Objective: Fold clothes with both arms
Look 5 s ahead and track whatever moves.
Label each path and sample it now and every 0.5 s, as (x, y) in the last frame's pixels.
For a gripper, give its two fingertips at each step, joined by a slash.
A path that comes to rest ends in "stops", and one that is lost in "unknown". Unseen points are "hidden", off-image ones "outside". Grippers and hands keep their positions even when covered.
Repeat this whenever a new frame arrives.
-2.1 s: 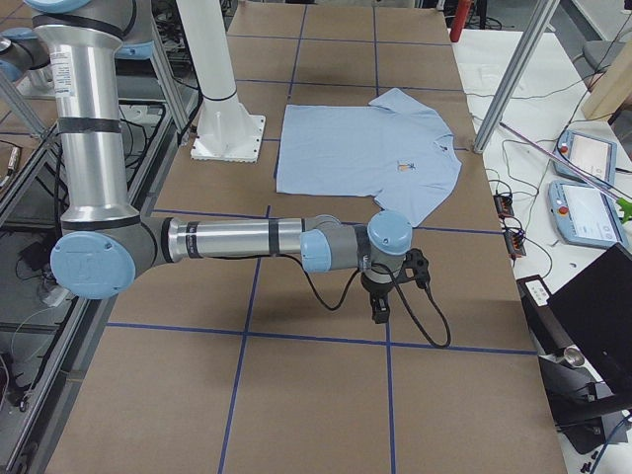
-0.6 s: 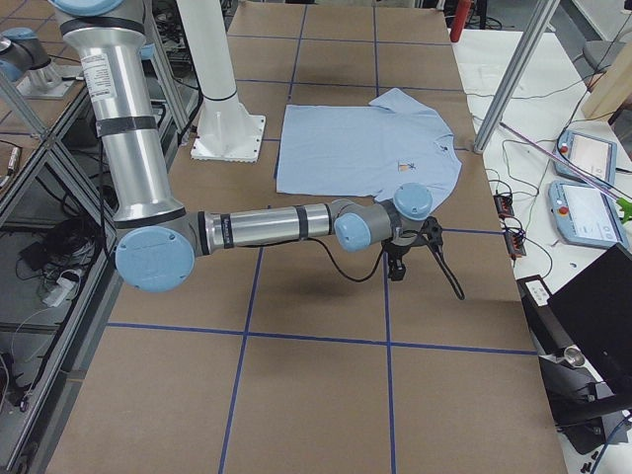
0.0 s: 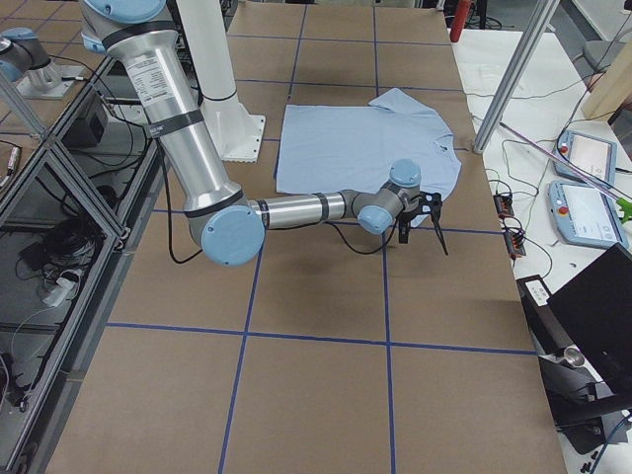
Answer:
robot's left gripper: outside/(377, 4) outside/(377, 6) outside/(377, 6) outside/(377, 6) outside/(377, 6) outside/(376, 6) (381, 1)/(376, 7) (390, 23)/(385, 28) (394, 58)/(392, 63) (393, 78)/(393, 84) (394, 85)/(394, 91)
robot's right gripper: (406, 218)/(404, 241) (414, 216)/(410, 233) (414, 218)/(410, 234) (414, 224)/(413, 228) (415, 196)/(415, 196) (413, 172)/(413, 172) (419, 162)/(417, 168) (425, 145)/(420, 165) (426, 151)/(422, 175) (418, 173)/(414, 198) (415, 182)/(411, 207)

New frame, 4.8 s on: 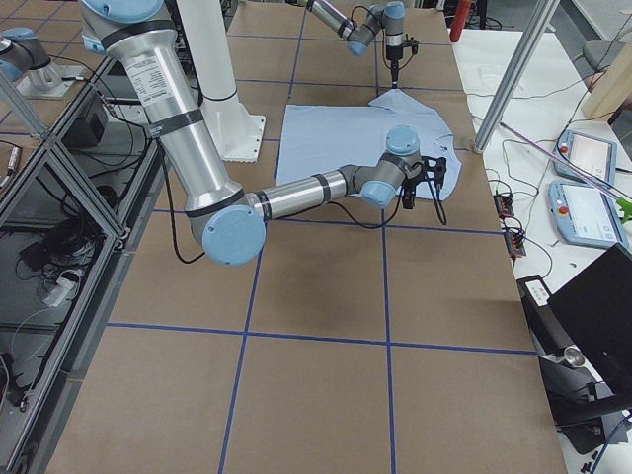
robot's left gripper: (394, 84)/(394, 89) (393, 87)/(393, 93) (393, 89)/(393, 93) (395, 92)/(395, 93) (402, 98)/(402, 99) (403, 116)/(403, 116) (397, 122)/(398, 125) (373, 121)/(374, 124) (346, 117)/(348, 118) (339, 116)/(341, 117) (335, 117)/(337, 119)
robot's right gripper: (415, 180)/(412, 205) (414, 183)/(410, 208) (415, 185)/(411, 210) (417, 188)/(413, 212) (417, 189)/(413, 213) (414, 190)/(410, 214) (411, 183)/(407, 207) (380, 156)/(371, 179) (317, 160)/(305, 181) (284, 180)/(273, 198) (280, 187)/(276, 193)

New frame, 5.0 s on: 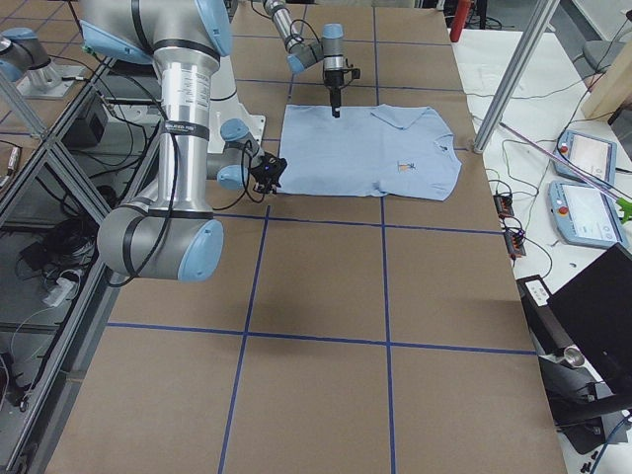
robot's left gripper: (335, 117)/(337, 119) (334, 117)/(336, 119) (334, 117)/(336, 119) (334, 117)/(336, 119) (334, 117)/(336, 119) (333, 117)/(336, 119) (318, 111)/(321, 114) (291, 103)/(296, 111) (280, 103)/(285, 111) stops
robot's right gripper: (280, 187)/(275, 194) (281, 187)/(277, 193) (282, 187)/(276, 196) (281, 188)/(276, 196) (280, 189)/(276, 195) (278, 190)/(278, 190) (280, 184)/(280, 184) stops

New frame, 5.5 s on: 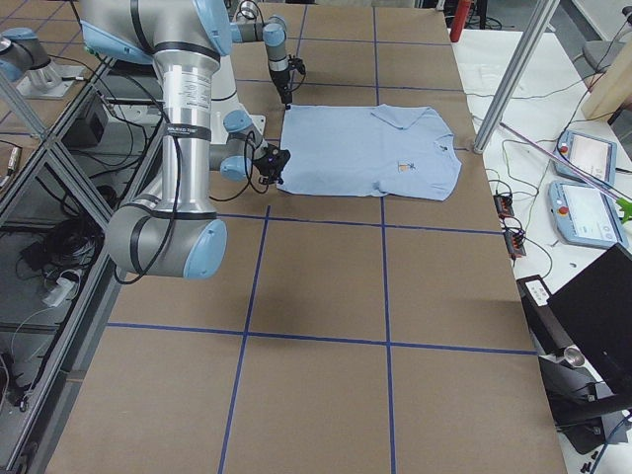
light blue T-shirt: (368, 151) (368, 151) (368, 151) (368, 151) (368, 151) (370, 150) (373, 151) (377, 151) (386, 151) (392, 151) (394, 150)
robot's left gripper: (285, 104)/(289, 110) (285, 105)/(289, 110) (286, 106)/(289, 110) (288, 108)/(288, 108) (286, 104)/(286, 104) (279, 92)/(280, 92) (291, 86)/(291, 86) (332, 93)/(333, 93) (375, 91)/(375, 91) (398, 90)/(398, 91) (408, 89)/(408, 89)
robot's right gripper: (282, 183)/(282, 183) (282, 183)/(282, 183) (282, 183)/(282, 183) (282, 184)/(282, 184) (281, 181)/(281, 181) (266, 170)/(266, 170) (283, 159)/(283, 159) (345, 166)/(345, 166) (398, 177)/(398, 177) (419, 183)/(419, 183) (421, 184)/(421, 184)

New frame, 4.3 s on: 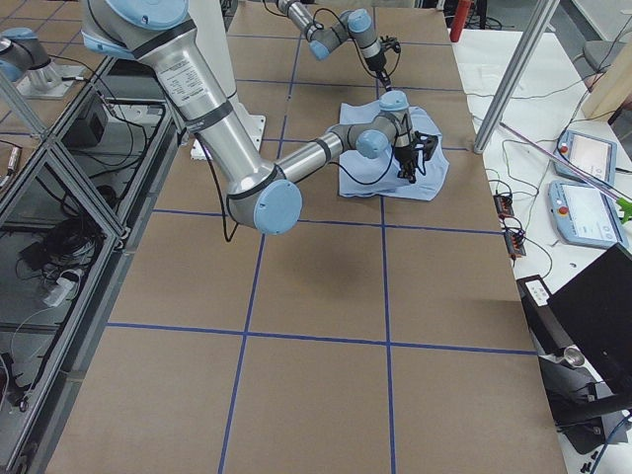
robot's left gripper: (389, 92)/(389, 92) (405, 88)/(405, 88) (411, 93)/(411, 93) (414, 99)/(415, 100) stops
robot's right gripper: (412, 182)/(412, 182) (422, 182)/(422, 182) (421, 185)/(421, 185) (422, 188)/(422, 188) (422, 178)/(419, 186) (385, 174)/(378, 188) (367, 177)/(355, 189) (361, 180)/(350, 192) (359, 185)/(348, 197) (357, 189)/(348, 198) (352, 192)/(352, 192)

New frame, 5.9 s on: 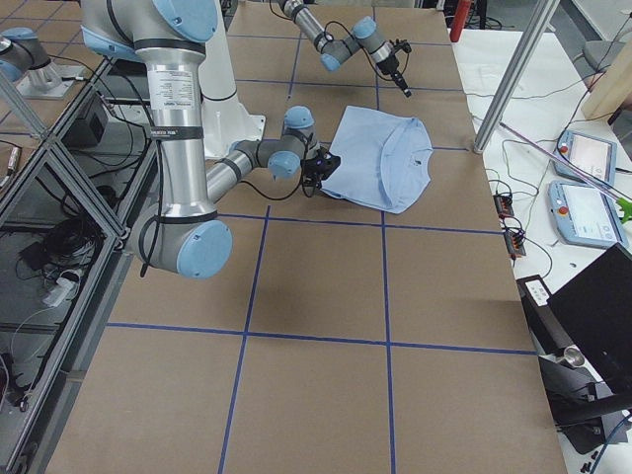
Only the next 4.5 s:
light blue T-shirt: (379, 159) (344, 167) (312, 175) (311, 176) (311, 176) (311, 176) (311, 176) (311, 176) (311, 176) (326, 168)
robot's left gripper: (407, 94)/(409, 96) (380, 99)/(381, 100) (355, 106)/(356, 107) (330, 116)/(335, 118) (324, 116)/(329, 119) (319, 118)/(324, 121) (318, 120)/(322, 123) (319, 121)/(322, 124) (323, 121)/(325, 123) (346, 112)/(346, 112)
robot's right gripper: (317, 187)/(317, 187) (250, 175)/(250, 175) (264, 167)/(255, 176) (330, 154)/(316, 171) (347, 163)/(334, 180) stops

